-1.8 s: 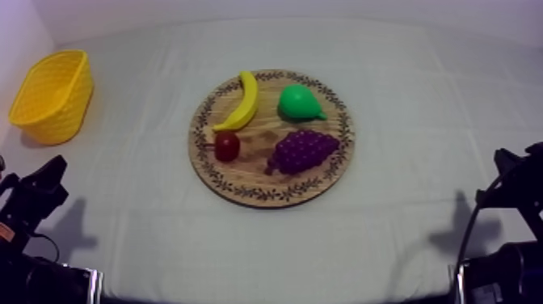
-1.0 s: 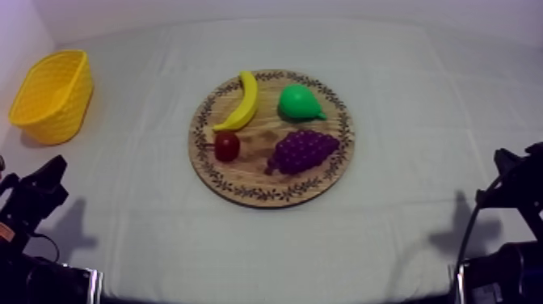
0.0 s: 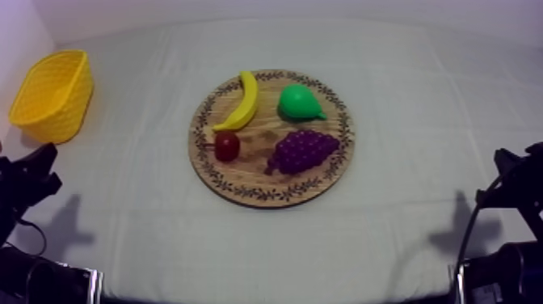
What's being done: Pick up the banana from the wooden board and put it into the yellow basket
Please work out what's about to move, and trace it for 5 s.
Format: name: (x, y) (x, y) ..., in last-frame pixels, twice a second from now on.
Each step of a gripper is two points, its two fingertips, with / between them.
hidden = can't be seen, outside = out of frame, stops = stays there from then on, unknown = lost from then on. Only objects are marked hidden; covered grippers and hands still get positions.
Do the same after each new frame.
yellow banana: (243, 104) (243, 104) (243, 104) (243, 104) (243, 104) (243, 104) (243, 104) (243, 104) (243, 104) (237, 92) (220, 63)
robot's left gripper: (55, 150)/(55, 150) (36, 81)/(36, 81) (88, 3)/(88, 3) (191, 1)/(191, 1) (246, 43)/(246, 43) (227, 54)/(259, 52) (211, 62)/(269, 59) (221, 89)/(273, 89) (231, 103)/(277, 102) (236, 112)/(269, 111) (239, 105)/(258, 105)

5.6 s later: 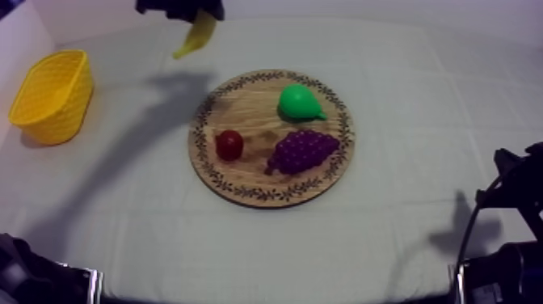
yellow banana: (199, 28) (105, 39) (47, 59) (32, 77) (42, 88) hidden hidden hidden hidden hidden hidden
robot's left gripper: (198, 26)/(221, 23) (95, 12)/(115, 5) (39, 53)/(57, 45) (29, 70)/(44, 63) (34, 75)/(49, 68) (20, 76)/(48, 63) (1, 52)/(25, 39) outside/(6, 38) (8, 79)/(8, 79) (29, 134)/(29, 134) (39, 158)/(39, 158)

